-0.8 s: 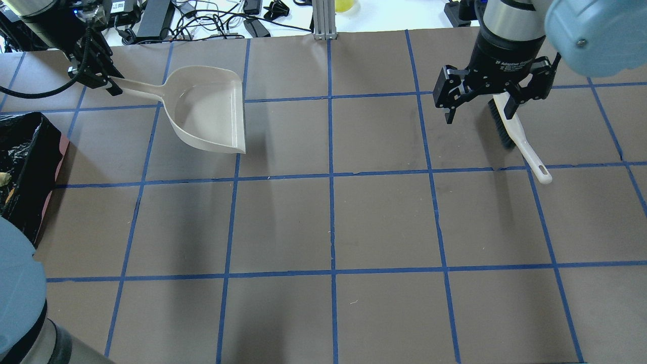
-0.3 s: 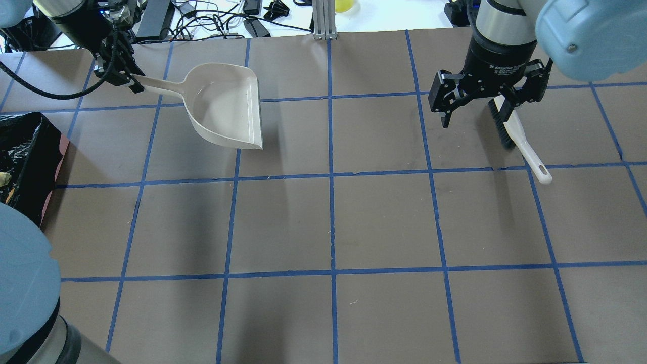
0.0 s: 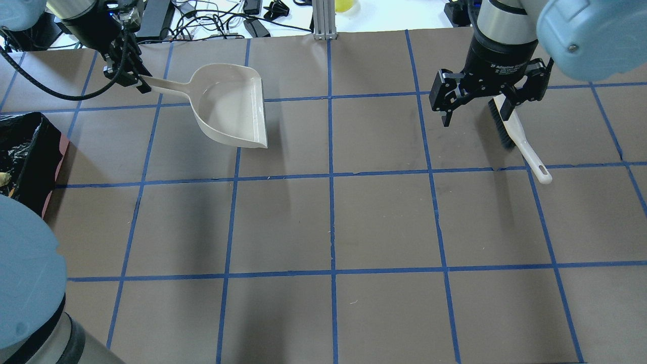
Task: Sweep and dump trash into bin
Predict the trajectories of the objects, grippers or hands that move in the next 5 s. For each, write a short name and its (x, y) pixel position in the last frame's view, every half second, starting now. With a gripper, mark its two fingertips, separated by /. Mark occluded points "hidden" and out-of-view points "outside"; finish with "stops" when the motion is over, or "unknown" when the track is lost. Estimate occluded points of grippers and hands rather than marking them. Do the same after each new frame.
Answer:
beige dustpan: (220, 102) (231, 101) (236, 101) (233, 103) (231, 105) stops
robot's left gripper: (149, 83)/(148, 93) (162, 82)/(162, 92) (170, 82)/(169, 92) (168, 82)/(166, 92) (166, 83)/(164, 94) stops

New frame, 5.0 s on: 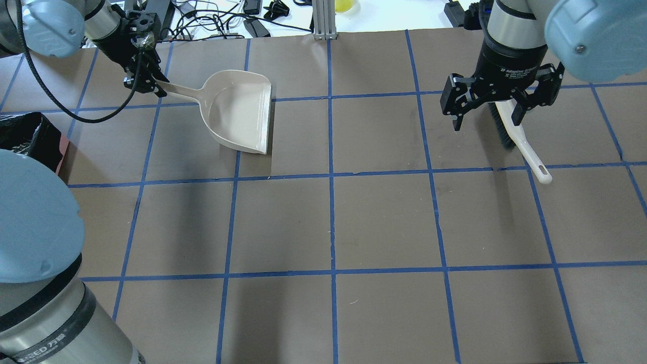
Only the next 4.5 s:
beige dustpan: (228, 109) (229, 118) (228, 119) stops
robot's left gripper: (167, 87)/(165, 97) (168, 96)/(165, 106) (166, 99)/(163, 109) (170, 99)/(168, 109) (171, 96)/(168, 111) (167, 78)/(168, 101) (162, 69)/(174, 90) (145, 77)/(173, 91) (161, 104)/(204, 112) (156, 130)/(205, 130)

